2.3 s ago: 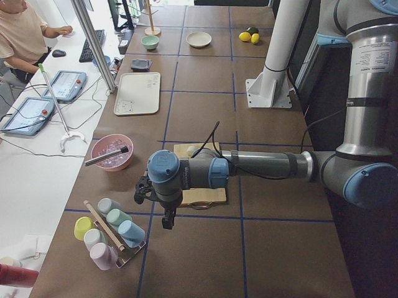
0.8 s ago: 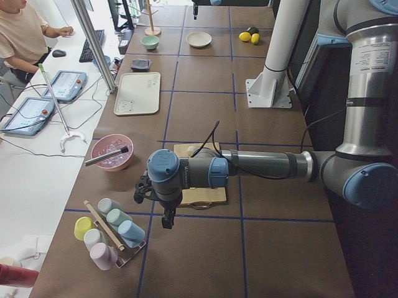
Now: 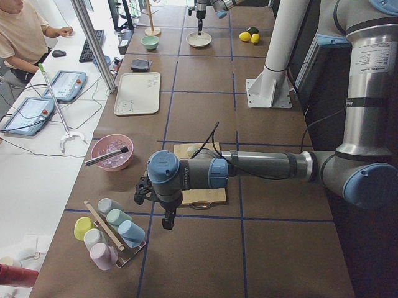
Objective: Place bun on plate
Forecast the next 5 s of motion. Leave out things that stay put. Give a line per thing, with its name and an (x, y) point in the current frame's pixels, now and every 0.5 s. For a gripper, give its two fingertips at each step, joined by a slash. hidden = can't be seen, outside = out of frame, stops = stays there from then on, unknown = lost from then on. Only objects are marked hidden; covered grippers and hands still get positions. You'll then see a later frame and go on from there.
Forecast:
cream round plate: (199, 39) (198, 39) (197, 39) (193, 47) (186, 63) (189, 73) (194, 81) (199, 89) stops
robot's left gripper: (172, 224)/(177, 201) (172, 224)/(177, 201) (172, 225)/(177, 202) (172, 225)/(177, 202) (172, 225)/(177, 201) (172, 225)/(178, 201) (172, 225)/(177, 201) (172, 225)/(177, 201) (172, 223)/(177, 200) (166, 219)/(174, 197) (162, 216)/(170, 194)
robot's right gripper: (201, 36)/(200, 32) (201, 35)/(201, 34) (199, 34)/(199, 33) (190, 38)/(190, 38) (186, 58)/(186, 58) (194, 75)/(194, 75) (201, 83)/(201, 82) (198, 78)/(198, 76) (189, 55)/(189, 49) (185, 26)/(182, 20) (195, 9)/(192, 3)

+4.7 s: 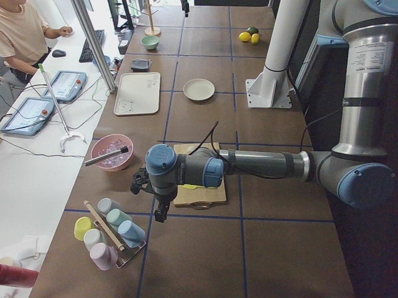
small white bun: (193, 151) hidden hidden hidden (193, 151) (194, 151) (194, 150) (194, 149) (192, 121) (192, 96) (197, 91)
robot's left gripper: (164, 218)/(172, 196) (160, 214)/(169, 193) (158, 192)/(166, 173) (170, 158)/(176, 142) (179, 153)/(185, 140) (185, 158)/(192, 144) (191, 158)/(197, 147) (194, 153)/(196, 150) (190, 122)/(192, 118) (190, 97)/(190, 94) (194, 91)/(194, 88)
robot's right gripper: (187, 18)/(184, 12) (200, 6)/(196, 1) (205, 5)/outside stops

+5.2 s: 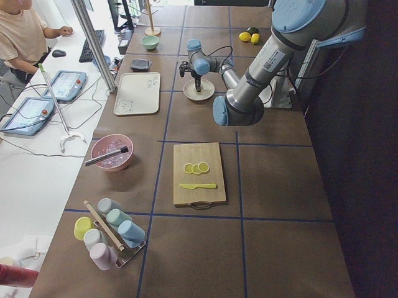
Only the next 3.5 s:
robot's left gripper: (199, 92)/(199, 88) (202, 92)/(203, 87) (199, 92)/(200, 81) (192, 114)/(198, 102) (176, 153)/(184, 139) (179, 206)/(183, 184) (190, 222)/(191, 199) (189, 221)/(191, 198)

